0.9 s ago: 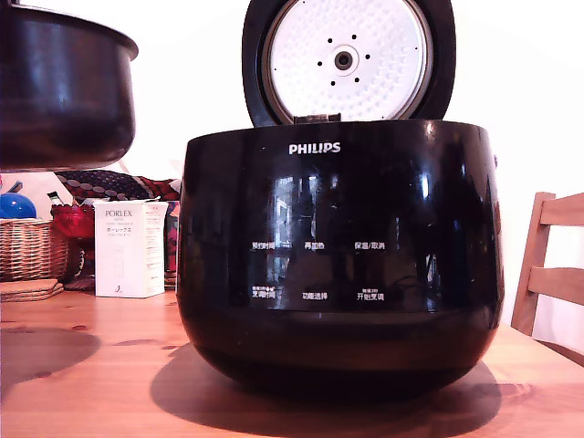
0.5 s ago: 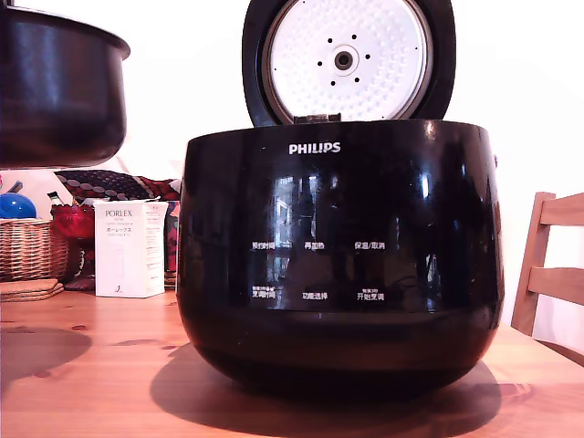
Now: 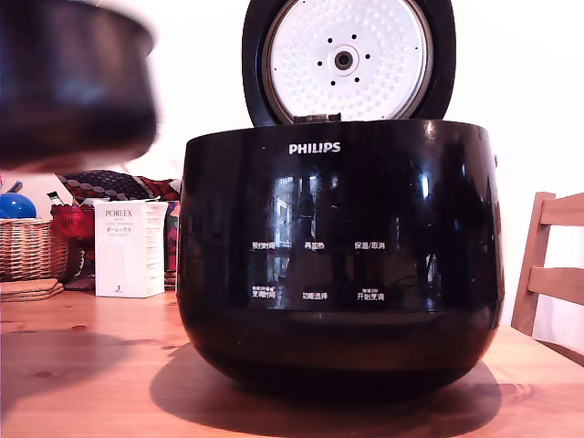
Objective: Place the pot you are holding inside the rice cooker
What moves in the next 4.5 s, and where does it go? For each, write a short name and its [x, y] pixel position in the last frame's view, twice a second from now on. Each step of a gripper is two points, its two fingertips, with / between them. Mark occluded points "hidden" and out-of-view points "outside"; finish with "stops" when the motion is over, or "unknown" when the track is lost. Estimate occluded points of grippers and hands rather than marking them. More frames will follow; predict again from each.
black inner cooking pot: [38, 80] [173, 29] [244, 24] [307, 42] [328, 83] [328, 109] [328, 132] [328, 156] [328, 177] [328, 197]
black robot gripper: outside outside outside outside [292, 88]/[300, 82] [292, 95]/[300, 89] [293, 118]/[301, 113] outside outside outside

